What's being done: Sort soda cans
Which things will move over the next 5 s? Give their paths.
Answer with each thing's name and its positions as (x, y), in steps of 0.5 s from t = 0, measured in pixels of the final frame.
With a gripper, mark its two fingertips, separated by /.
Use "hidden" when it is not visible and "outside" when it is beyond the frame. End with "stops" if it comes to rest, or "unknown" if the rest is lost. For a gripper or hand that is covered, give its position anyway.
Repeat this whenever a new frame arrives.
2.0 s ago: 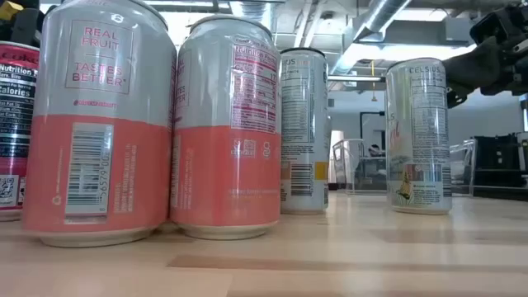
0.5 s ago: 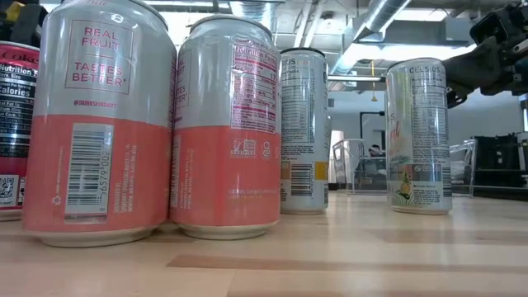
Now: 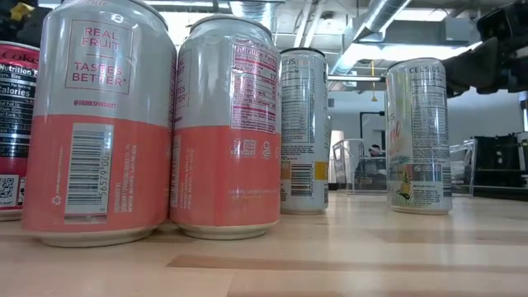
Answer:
robot's left gripper: (140, 72)/(140, 72) (143, 48)/(143, 48) (137, 16)/(137, 15) (140, 25)/(140, 24) (143, 38)/(142, 34) (141, 45)/(135, 37) (142, 68)/(136, 61) (146, 56)/(135, 42) (151, 63)/(145, 49) (153, 64)/(147, 49) (152, 42)/(147, 24)
robot's right gripper: (424, 69)/(422, 70) (411, 51)/(410, 53) (414, 16)/(413, 18) outside (375, 30)/(375, 39) (394, 20)/(391, 43) (430, 35)/(414, 65) (449, 80)/(419, 100) (420, 99)/(396, 111) (416, 118)/(390, 128) (405, 102)/(390, 110)

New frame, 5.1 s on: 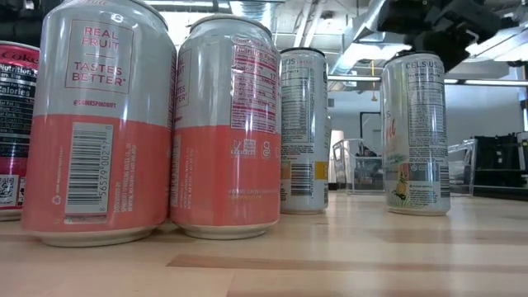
slim white Celsius can: (403, 137) (403, 108) hidden hidden hidden hidden hidden hidden hidden hidden hidden
robot's left gripper: (151, 32)/(146, 14) (165, 20)/(164, 2) (195, 51)/(204, 42) (209, 67)/(218, 59) (209, 68)/(218, 60) (209, 68)/(218, 60) (209, 67)/(218, 60) (207, 73)/(215, 67) stops
robot's right gripper: (402, 98)/(390, 104) (395, 61)/(398, 68) (404, 88)/(416, 90) (407, 121)/(423, 122) (406, 133)/(424, 133) (401, 130)/(427, 132) (396, 70)/(416, 79) (393, 20)/(389, 53) (387, 3)/(373, 45) (409, 28)/(387, 68) (410, 45)/(392, 79)

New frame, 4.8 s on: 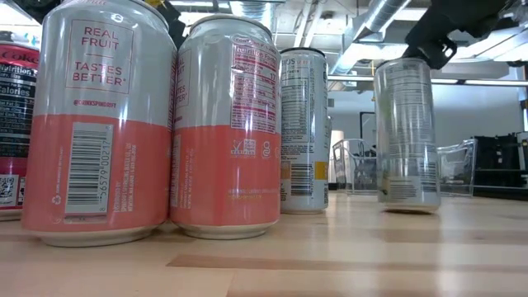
slim white Celsius can: (406, 135) (406, 135) (406, 135) (406, 135) (406, 135) (407, 135) (411, 123) (419, 93) (430, 97) (443, 132) (447, 150)
robot's right gripper: (410, 46)/(392, 80) (406, 38)/(384, 70) (420, 34)/(392, 69) (404, 35)/(382, 66) (405, 42)/(384, 74) (395, 82)/(376, 99) (397, 81)/(386, 93) (408, 46)/(410, 58) (419, 64)/(435, 68) (429, 106)/(448, 105) (430, 121)/(451, 119)

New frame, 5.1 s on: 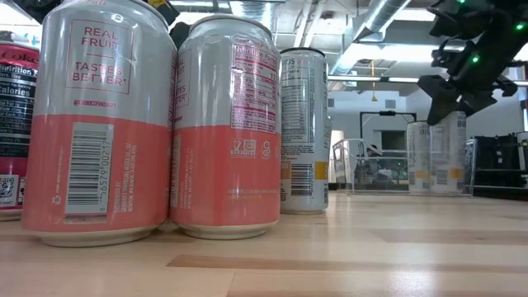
slim white Celsius can: (302, 131) (302, 131) (302, 131) (302, 131) (302, 131) (302, 131) (302, 131) (302, 131) (302, 131) (316, 107) (349, 74)
robot's left gripper: (206, 68)/(216, 63) (206, 67)/(216, 62) (207, 67)/(217, 61) (205, 75)/(214, 71) (212, 74)/(216, 68) (217, 46)/(207, 34) (220, 36)/(211, 25) (221, 37)/(216, 29) (221, 39)/(216, 31) stops
robot's right gripper: (428, 122)/(448, 121) (424, 126)/(447, 125) (419, 126)/(449, 124) (398, 88)/(425, 95) (378, 16)/(381, 47) outside/(339, 23) (308, 13)/(304, 56) (292, 43)/(286, 84) (274, 59)/(276, 87) (298, 35)/(298, 59) (338, 9)/(342, 29)

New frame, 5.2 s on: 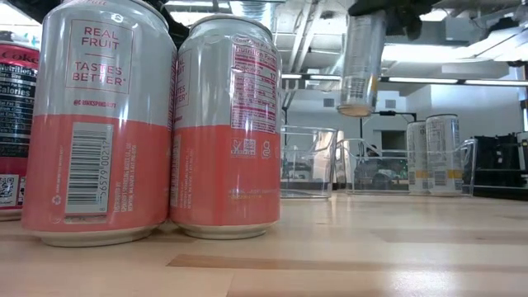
slim white Celsius can: (362, 60) (382, 96) (401, 132) (401, 145) (397, 151) (397, 153) (399, 155) stops
robot's left gripper: (220, 42)/(215, 35) (221, 39)/(216, 31) (221, 38)/(217, 30) (222, 33)/(218, 25) (222, 34)/(218, 25) (222, 37)/(217, 27) (221, 41)/(217, 32) (193, 78)/(181, 70) (183, 99)/(168, 88) (207, 94)/(197, 87) (212, 94)/(204, 87)
robot's right gripper: (351, 15)/(357, 31) (375, 72)/(391, 74) (379, 102)/(396, 103) (381, 114)/(399, 116) (374, 122)/(393, 123) (374, 114)/(399, 117) (357, 58)/(375, 70) (341, 17)/(344, 45) (321, 19)/(321, 48) (256, 22)/(259, 52) (230, 36)/(237, 71)

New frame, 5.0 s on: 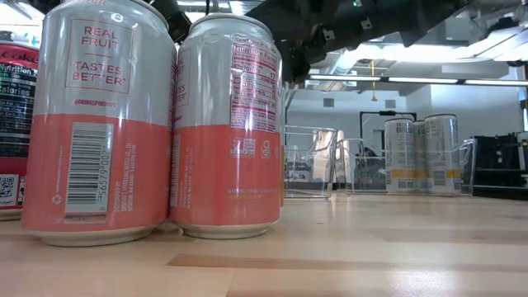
slim white Celsius can: hidden hidden hidden hidden hidden hidden (328, 54) (374, 61) (411, 84) (425, 106) (424, 110)
robot's left gripper: (212, 94)/(204, 87) (213, 93)/(205, 86) (212, 93)/(204, 87) (213, 93)/(204, 88) (213, 95)/(205, 90) (212, 96)/(205, 90) (213, 96)/(207, 90) (213, 96)/(207, 89) (215, 94)/(209, 88) (221, 86)/(215, 80) (227, 78)/(221, 73)
robot's right gripper: (230, 36)/(237, 71) (232, 45)/(239, 84) (214, 58)/(226, 95) (207, 85)/(217, 106) (231, 46)/(237, 70) (266, 24)/(277, 42) (318, 10)/(332, 24) (360, 24)/(377, 33) (393, 43)/(413, 51) (410, 70)/(430, 77) (407, 79)/(429, 85)

